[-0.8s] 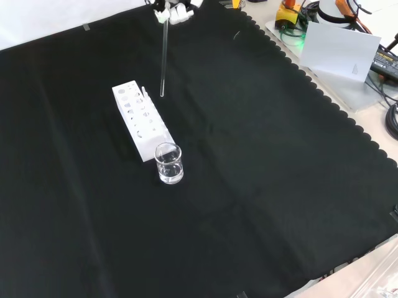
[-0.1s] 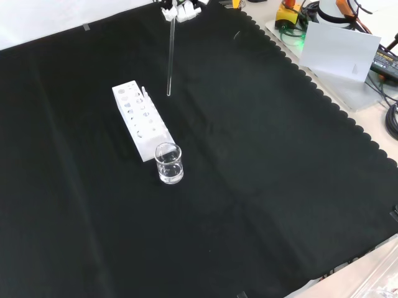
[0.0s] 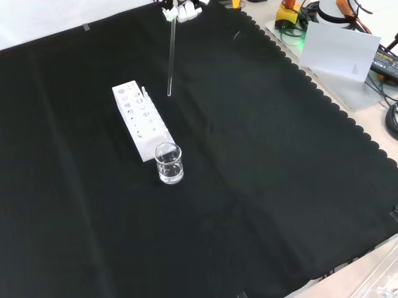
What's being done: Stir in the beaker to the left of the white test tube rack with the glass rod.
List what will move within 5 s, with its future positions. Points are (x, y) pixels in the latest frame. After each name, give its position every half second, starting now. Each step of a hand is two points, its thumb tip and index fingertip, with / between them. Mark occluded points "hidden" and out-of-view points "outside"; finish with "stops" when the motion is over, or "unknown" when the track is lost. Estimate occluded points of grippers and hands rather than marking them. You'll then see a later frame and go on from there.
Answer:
glass rod: (172, 48) (175, 52) (180, 65) (176, 78) (172, 91) (169, 100) (166, 108) (162, 116) (163, 119) (169, 123) (172, 130)
five-fingered robot hand: (178, 13)/(171, 16) (181, 17)/(173, 19) (187, 29)/(180, 32) (182, 43)/(175, 46) (178, 57)/(171, 60) (174, 67)/(167, 70) (170, 76)/(163, 79) (166, 85)/(159, 88) (167, 89)/(160, 93) (172, 95)/(166, 100) (175, 104)/(169, 108)

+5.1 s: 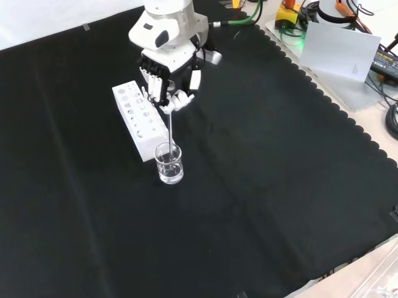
glass rod: (170, 132) (159, 125) (175, 131) (171, 139) (162, 134) (161, 134) (162, 136) (163, 138) (170, 134) (177, 136) (172, 138)
five-fingered robot hand: (173, 105)/(167, 109) (161, 96)/(154, 100) (178, 104)/(172, 109) (174, 114)/(167, 119) (164, 110)/(158, 114) (163, 109)/(157, 114) (165, 111)/(158, 116) (166, 113)/(160, 118) (173, 109)/(166, 114) (180, 113)/(174, 118) (174, 113)/(167, 118)

